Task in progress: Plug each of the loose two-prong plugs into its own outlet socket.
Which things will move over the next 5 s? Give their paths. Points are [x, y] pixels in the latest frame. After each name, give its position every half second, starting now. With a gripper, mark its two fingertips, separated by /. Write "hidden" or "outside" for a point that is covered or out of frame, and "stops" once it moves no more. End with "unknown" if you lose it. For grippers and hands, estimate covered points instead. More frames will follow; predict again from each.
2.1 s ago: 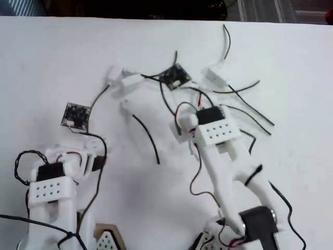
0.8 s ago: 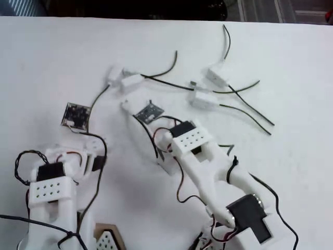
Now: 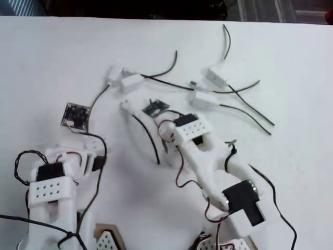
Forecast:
white plug with black cord: [173, 156] [171, 157] [172, 159] [175, 156] [176, 157] [176, 157] [174, 154] [173, 151] [173, 150] stops

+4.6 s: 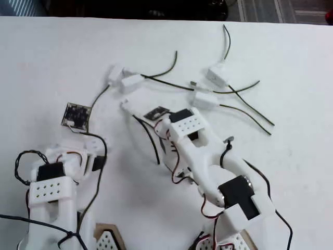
white plug with black cord: [173, 149] [173, 148] [172, 148] [171, 149] [172, 148] [174, 147] [166, 146] [158, 146] [152, 146] [147, 148] [148, 152]
white outlet socket with black cord: [92, 146] [92, 146] [92, 146] [92, 146] [92, 146] [92, 146] [94, 146] [97, 145] stops
left gripper: [103, 160]/[103, 165] [103, 160]/[103, 165] [103, 160]/[103, 165] [103, 160]/[103, 165] [103, 160]/[103, 165] [103, 160]/[103, 165] [104, 156]/[104, 160] [104, 151]/[104, 156] [115, 147]/[115, 152] [132, 144]/[131, 148] [142, 146]/[140, 153]
right gripper: [169, 155]/[176, 151] [169, 154]/[176, 149] [168, 154]/[176, 149] [167, 155]/[175, 150] [168, 153]/[175, 149] [170, 152]/[177, 147] [161, 150]/[169, 145] [152, 149]/[161, 143] [147, 149]/[156, 144] [143, 151]/[152, 146] [142, 155]/[153, 149]

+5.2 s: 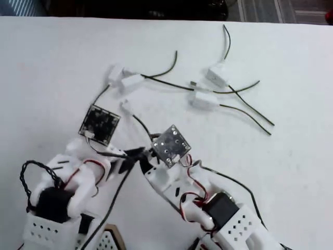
white plug with black cord: [150, 154] [158, 144] [159, 144] [159, 144] [159, 144] [146, 139] [119, 132] [109, 130] [109, 129] [107, 128] [112, 129]
white outlet socket with black cord: [99, 145] [99, 145] [99, 144] [101, 142] [104, 139] [106, 138] [106, 139] [106, 140] [106, 140] [106, 141] [106, 144]
left gripper: [145, 149]/[141, 157] [103, 152]/[105, 155] [94, 149]/[98, 155] [100, 147]/[102, 152] [108, 145]/[110, 150] [96, 149]/[96, 153] [87, 153]/[86, 157] stops
right gripper: [143, 156]/[154, 150] [152, 145]/[163, 141] [154, 145]/[164, 140] [154, 145]/[164, 140] [154, 145]/[164, 140] [141, 143]/[151, 137] [116, 137]/[124, 131] [106, 133]/[113, 127] [106, 131]/[113, 126] [105, 130]/[112, 125] [109, 132]/[116, 127]

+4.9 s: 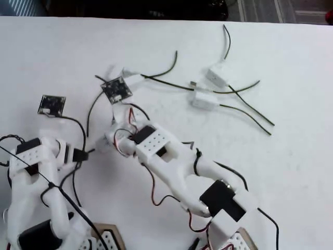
white plug with black cord: [112, 129] [110, 130] [109, 133] [112, 140] [110, 142] [109, 142] [110, 141] [111, 143] [110, 141] [108, 121] [107, 105]
white outlet socket with black cord: [106, 143] [106, 145] [106, 147] [108, 148] [107, 149] [106, 149] [106, 150] [105, 151] [102, 148] [100, 129] [99, 114]
left gripper: [88, 154]/[87, 158] [88, 154]/[88, 158] [88, 154]/[88, 158] [90, 156]/[89, 160] [90, 156]/[89, 160] [90, 155]/[89, 159] [92, 153]/[91, 157] [104, 151]/[102, 155] [115, 149]/[112, 153] [107, 133]/[105, 137] [106, 122]/[104, 126]
right gripper: [109, 131]/[117, 127] [107, 133]/[114, 128] [107, 135]/[114, 130] [109, 144]/[116, 137] [108, 145]/[114, 138] [110, 142]/[116, 135] [119, 134]/[125, 127] [140, 122]/[149, 118] [157, 113]/[169, 110] stops

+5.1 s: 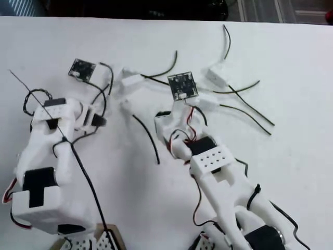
white plug with black cord: [127, 107] [127, 107] [126, 107] [126, 107] [129, 108] [134, 113] [144, 118] [149, 121] [150, 121] [152, 121] [155, 124]
left gripper: [106, 120]/[105, 124] [96, 124]/[95, 129] [101, 147]/[100, 152] [100, 153]/[100, 157] stops
right gripper: [157, 115]/[169, 112] [152, 121]/[163, 117] [139, 138]/[153, 132] [141, 139]/[154, 132] [145, 139]/[153, 134] [150, 135]/[157, 130] [149, 131]/[156, 126] [146, 127]/[153, 121] [148, 126]/[155, 121] [150, 126]/[157, 121] [153, 127]/[160, 123]

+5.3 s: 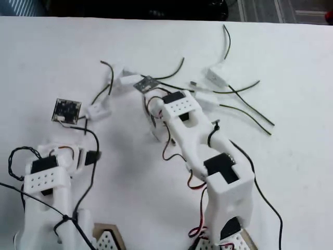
white plug with black cord: [106, 102] [106, 102] [106, 102] [106, 102] [106, 102] [106, 102] [106, 102] [106, 102] [103, 91] [99, 94] [99, 94]
white outlet socket with black cord: [98, 111] [98, 111] [98, 111] [98, 111] [98, 111] hidden hidden hidden hidden [93, 103] [93, 103]
white plug with black cord: [158, 125] [158, 124] [159, 124] [160, 123] [162, 123] [184, 110] [208, 98] [213, 96] stops
white outlet socket with black cord: [131, 82] [131, 82] [131, 82] [131, 82] [131, 82] [131, 82] [131, 82] [131, 82] [131, 82] [133, 79] [137, 74]
white plug with black cord: [131, 72] [131, 72] [131, 72] [131, 72] [131, 72] [131, 72] [131, 72] [131, 72] [131, 72] [129, 68] [127, 61]
left gripper: [101, 153]/[100, 157] [101, 153]/[100, 157] [101, 153]/[100, 157] [101, 153]/[100, 157] [101, 153]/[100, 157] [113, 147]/[112, 152] [129, 138]/[127, 142] [151, 119]/[148, 124] [145, 97]/[142, 101] [136, 86]/[133, 91] [134, 80]/[131, 84]
right gripper: [155, 128]/[162, 123] [155, 126]/[161, 122] [156, 125]/[163, 121] [157, 125]/[164, 121] [159, 124]/[166, 120] [179, 112]/[189, 109] [200, 100]/[213, 99] [206, 98]/[219, 101] stops

